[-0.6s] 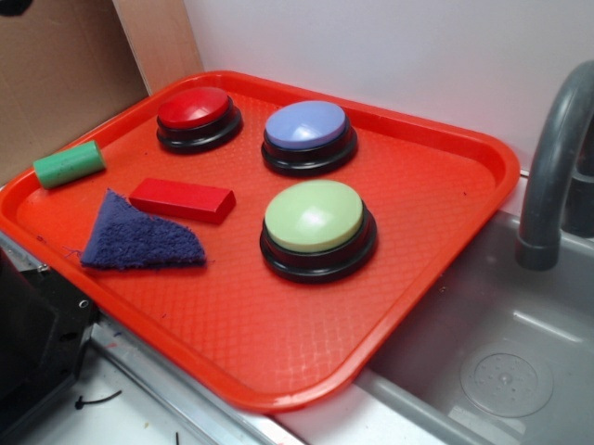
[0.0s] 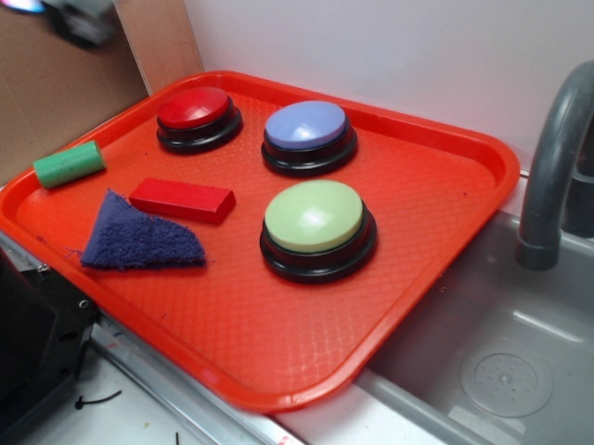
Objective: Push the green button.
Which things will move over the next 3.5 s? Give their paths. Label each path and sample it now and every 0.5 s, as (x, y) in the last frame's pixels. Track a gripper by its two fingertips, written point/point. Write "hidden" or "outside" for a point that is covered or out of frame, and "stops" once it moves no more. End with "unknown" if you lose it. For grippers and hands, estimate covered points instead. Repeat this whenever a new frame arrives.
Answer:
robot's right gripper: (50, 21)/(95, 50) (298, 132)/(321, 193) (315, 180)/(335, 231) (304, 184)/(320, 235) (277, 105)/(299, 155) (239, 73)/(268, 117) (214, 47)/(245, 83) (178, 12)/(212, 42)

